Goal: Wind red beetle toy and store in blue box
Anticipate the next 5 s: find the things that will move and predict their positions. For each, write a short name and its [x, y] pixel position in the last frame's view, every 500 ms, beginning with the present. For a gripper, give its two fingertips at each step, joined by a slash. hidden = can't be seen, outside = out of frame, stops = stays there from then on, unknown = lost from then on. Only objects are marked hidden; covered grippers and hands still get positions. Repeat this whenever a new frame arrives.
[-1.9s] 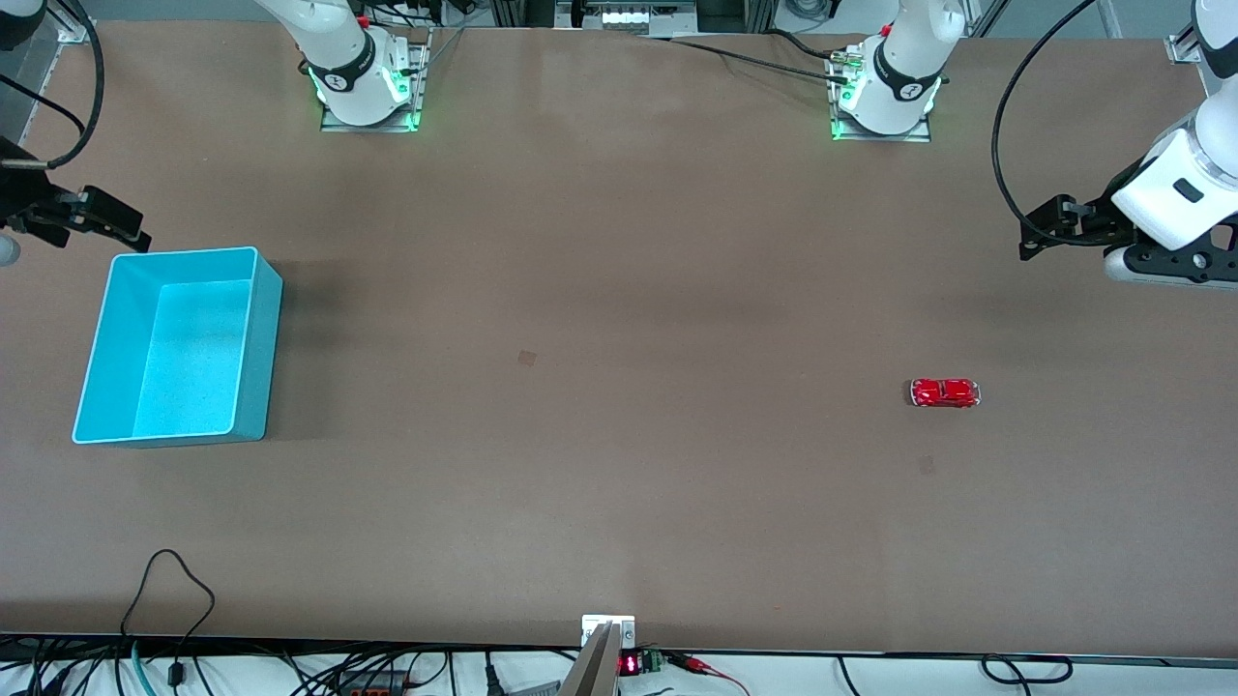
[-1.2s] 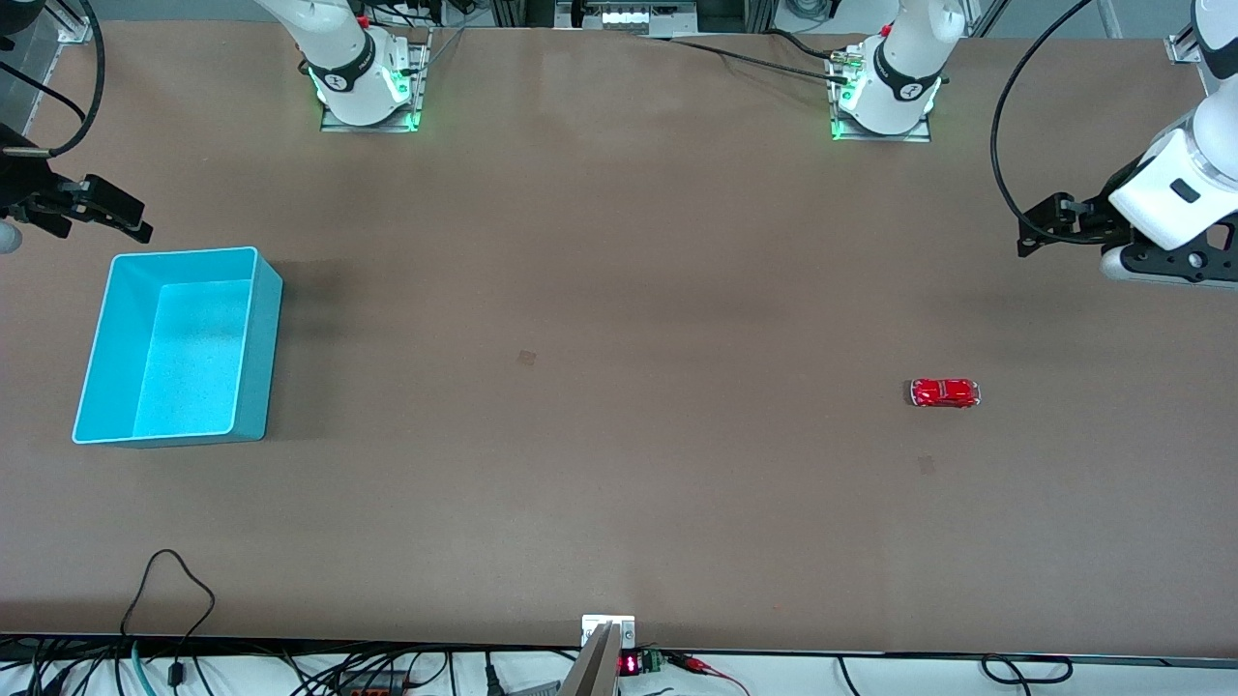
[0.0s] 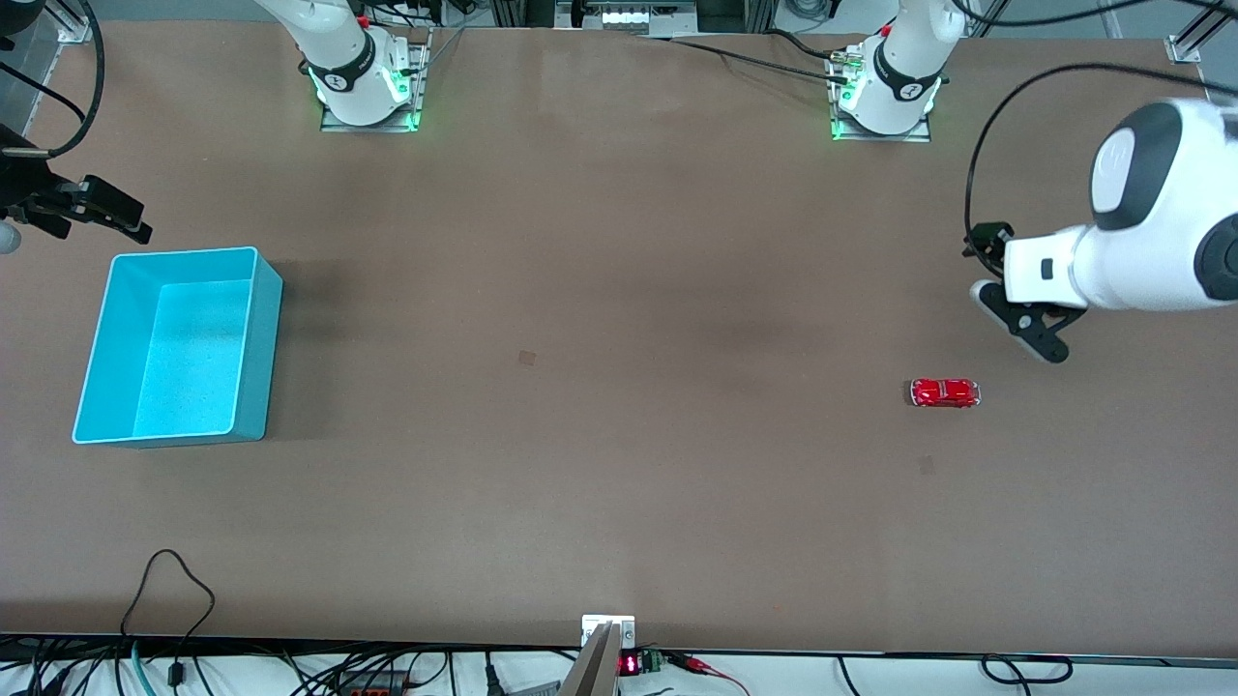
red beetle toy car: [944, 392] [944, 392] [944, 392] [944, 392] [957, 392] [987, 391] [1016, 389] [971, 386] [870, 383] [685, 375] [499, 367]
robot's left gripper: [970, 252]/[1016, 294] [972, 331]/[997, 383] [954, 355]/[968, 404] [945, 369]/[952, 406] [945, 378]/[948, 401] [961, 378]/[965, 400] [1031, 375]/[1036, 397] [1038, 372]/[1047, 412] [1066, 329]/[1080, 384] [1080, 284]/[1109, 340] [1065, 250]/[1113, 296]

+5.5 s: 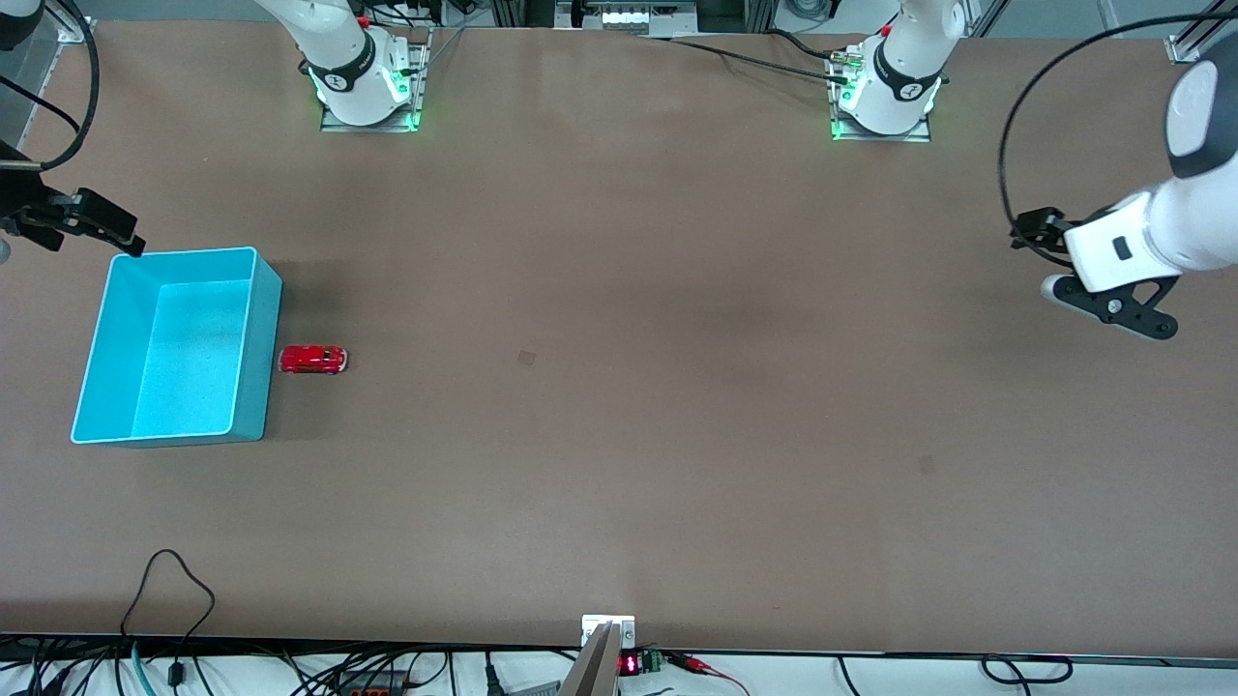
red beetle toy car: [313, 360] [313, 360] [313, 360] [313, 360] [313, 360] [313, 360] [313, 360] [313, 360] [285, 361] [256, 362] [222, 360]
robot's left gripper: [1020, 241]/[1085, 268] [1008, 248]/[1081, 262] [1030, 289]/[1105, 296] [1035, 264]/[1112, 270] stops
robot's right gripper: [66, 243]/[138, 247] [88, 255]/[157, 259] [146, 308]/[210, 298] [234, 356]/[283, 321] [269, 380]/[296, 330] [293, 380]/[306, 329] [311, 381]/[321, 333] [324, 378]/[330, 337] [330, 377]/[334, 352] [295, 379]/[313, 357] [221, 371]/[246, 364]

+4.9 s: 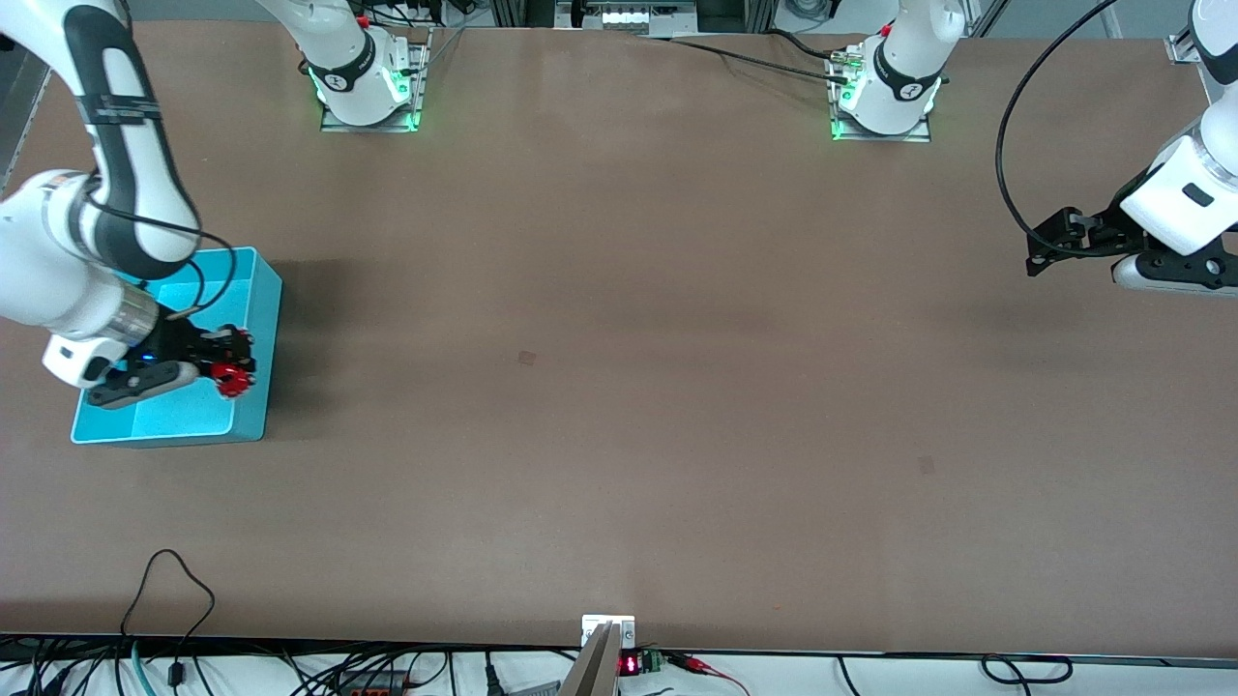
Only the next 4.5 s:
red beetle toy car: [232, 363] [183, 347] [185, 346] [199, 355] stops
robot's left gripper: [1032, 269]/[1110, 275] [1032, 269]/[1109, 275] [1035, 270]/[1113, 276] [1045, 278]/[1123, 283] [1050, 289]/[1129, 293] [1051, 289]/[1129, 294] [1051, 290]/[1129, 295] [1049, 299]/[1128, 305] [1034, 298]/[1114, 305] [1032, 297]/[1112, 305]
robot's right gripper: [231, 375]/[256, 366] [172, 349]/[198, 346] [189, 352]/[214, 349] [199, 365]/[223, 364] [175, 362]/[220, 359] [94, 330]/[149, 328] [61, 267]/[123, 272] [27, 245]/[97, 255] [51, 255]/[120, 263] [42, 216]/[111, 224]

